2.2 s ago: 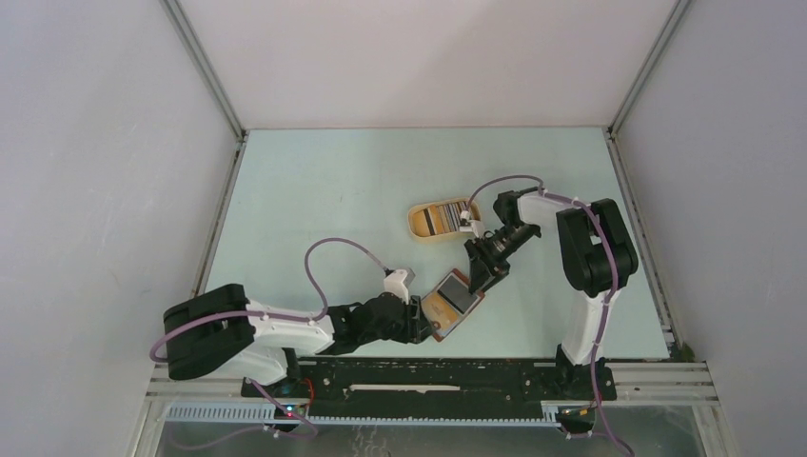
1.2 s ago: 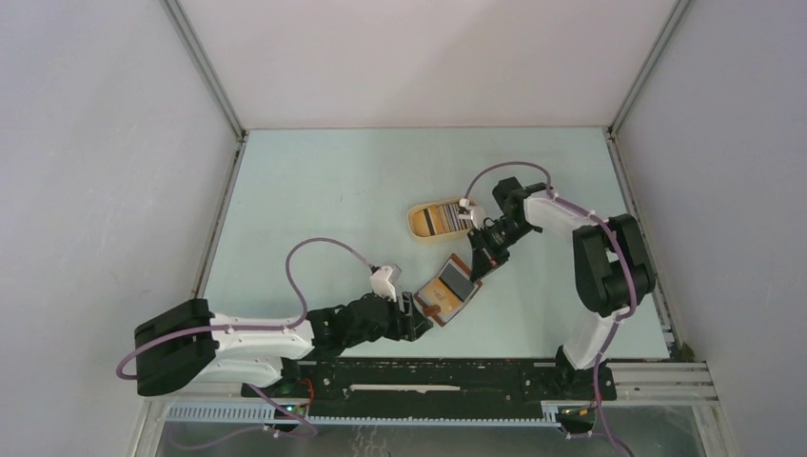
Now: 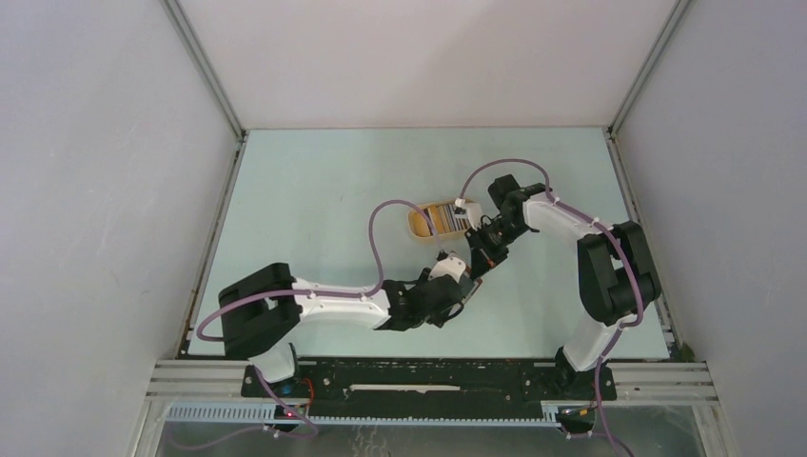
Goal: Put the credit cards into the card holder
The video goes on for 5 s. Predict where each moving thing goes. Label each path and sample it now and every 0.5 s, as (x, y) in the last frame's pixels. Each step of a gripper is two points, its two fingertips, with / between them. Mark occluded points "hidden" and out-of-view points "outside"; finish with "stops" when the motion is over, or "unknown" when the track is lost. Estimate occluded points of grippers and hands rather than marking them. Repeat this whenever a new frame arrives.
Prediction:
brown leather card holder: (454, 287) (454, 287) (454, 287) (449, 293) (445, 299) (442, 302) (441, 303) stops
robot's left gripper: (430, 300)/(444, 309) (430, 300)/(435, 303) (427, 302)/(430, 303) (427, 305)/(430, 306) (425, 304)/(428, 305) (424, 306)/(427, 306) (424, 307)/(426, 307) (423, 309)/(425, 310) (423, 314)/(425, 315) (426, 321)/(429, 322) (428, 325)/(435, 327)
robot's right gripper: (472, 278)/(472, 278) (472, 278)/(472, 278) (474, 278)/(474, 278) (464, 285)/(464, 285) (452, 300)/(455, 293) (446, 315)/(450, 308) (441, 302)/(442, 301) (440, 303)/(440, 303) stops

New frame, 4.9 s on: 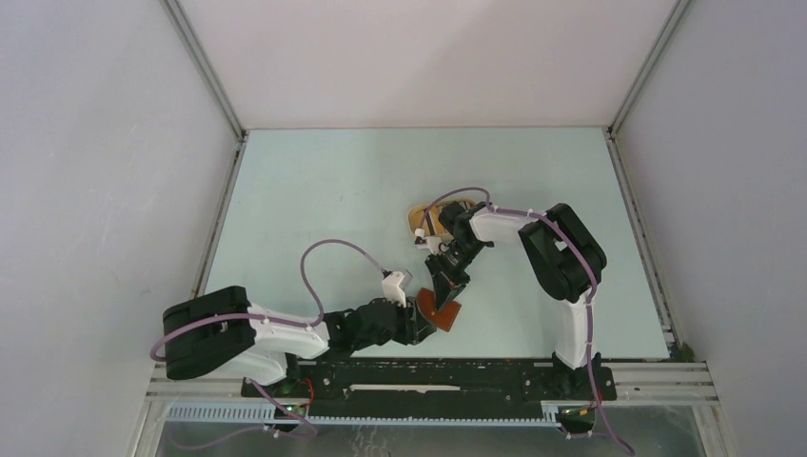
robot's left gripper: (428, 325)/(435, 327) (411, 304)/(427, 306) (402, 318)/(419, 314) (414, 307)/(419, 305) (430, 284)/(434, 284) (416, 262)/(424, 263) (395, 274)/(410, 280) (404, 291)/(414, 293) (408, 300)/(419, 302) (411, 299)/(422, 299) (425, 328)/(429, 328)
robot's right gripper: (438, 308)/(438, 308) (436, 309)/(438, 309) (436, 310)/(437, 309) (437, 300)/(439, 299) (457, 271)/(458, 267) (463, 307)/(459, 292) (458, 301)/(449, 284) (451, 297)/(442, 286) (450, 300)/(441, 290) (447, 301)/(440, 288) (449, 291)/(444, 276)

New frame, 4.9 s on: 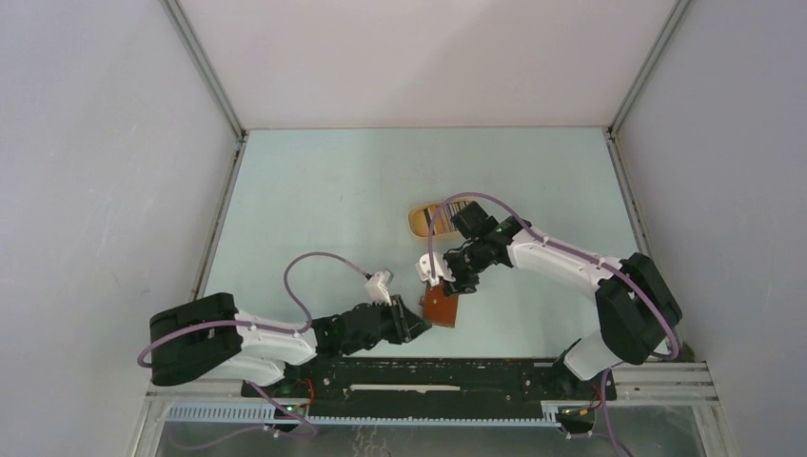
robot's left gripper: (426, 323)/(430, 323) (424, 329)/(429, 329) (423, 317)/(427, 316) (407, 314)/(414, 314) (380, 273)/(407, 279) (404, 276)/(418, 282) (409, 278)/(420, 283) (414, 278)/(423, 281) (422, 277)/(432, 280) (418, 280)/(429, 283) (406, 292)/(419, 295)
robot's right gripper: (446, 295)/(439, 280) (457, 286)/(454, 274) (458, 289)/(455, 280) (455, 283)/(453, 270) (461, 296)/(453, 278) (446, 282)/(446, 282) (432, 275)/(432, 275) (433, 281)/(433, 281) (434, 281)/(434, 281) (434, 281)/(434, 281) (439, 262)/(439, 262)

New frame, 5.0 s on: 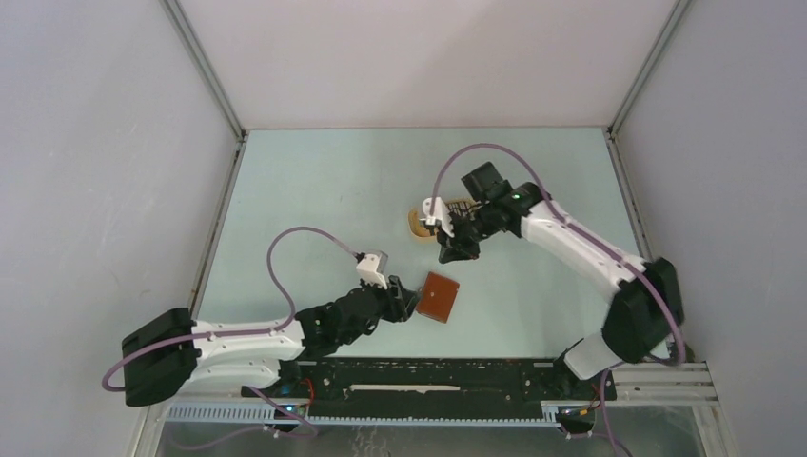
robot's left gripper: (407, 291)/(420, 294) (389, 286)/(415, 292) (392, 289)/(418, 296) (396, 290)/(419, 294) (397, 294)/(419, 297) (397, 300)/(412, 300) (395, 303)/(410, 302) (394, 307)/(409, 307) (398, 308)/(414, 308) (401, 306)/(417, 305) (416, 300)/(425, 299)
robot's right gripper: (441, 260)/(441, 260) (458, 279)/(454, 252) (475, 294)/(470, 255) (472, 305)/(455, 269) (462, 297)/(442, 267) (432, 288)/(423, 277) (426, 292)/(420, 285) (423, 292)/(422, 290) (421, 291)/(421, 291) (427, 286)/(427, 286) (428, 286)/(428, 286)

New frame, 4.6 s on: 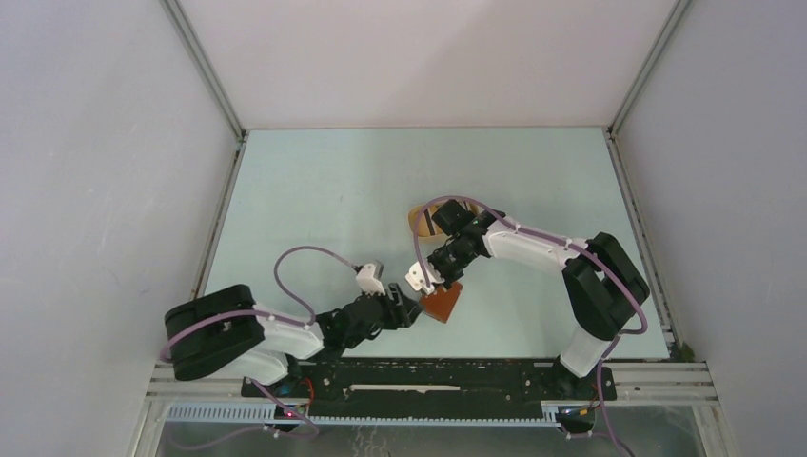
robot's left gripper: (406, 304)/(422, 304) (419, 299)/(426, 298) stops

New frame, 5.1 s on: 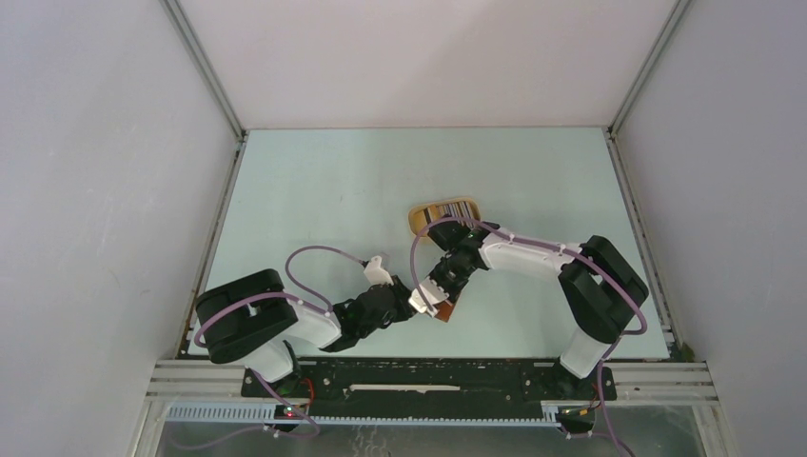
robot's left gripper: (422, 299)/(424, 298) (423, 298)/(424, 298) (422, 298)/(424, 298) (418, 300)/(420, 300) (419, 302)/(421, 302) (421, 302)/(423, 302) (422, 302)/(424, 302) (421, 310)/(426, 310) (413, 315)/(420, 316) stops

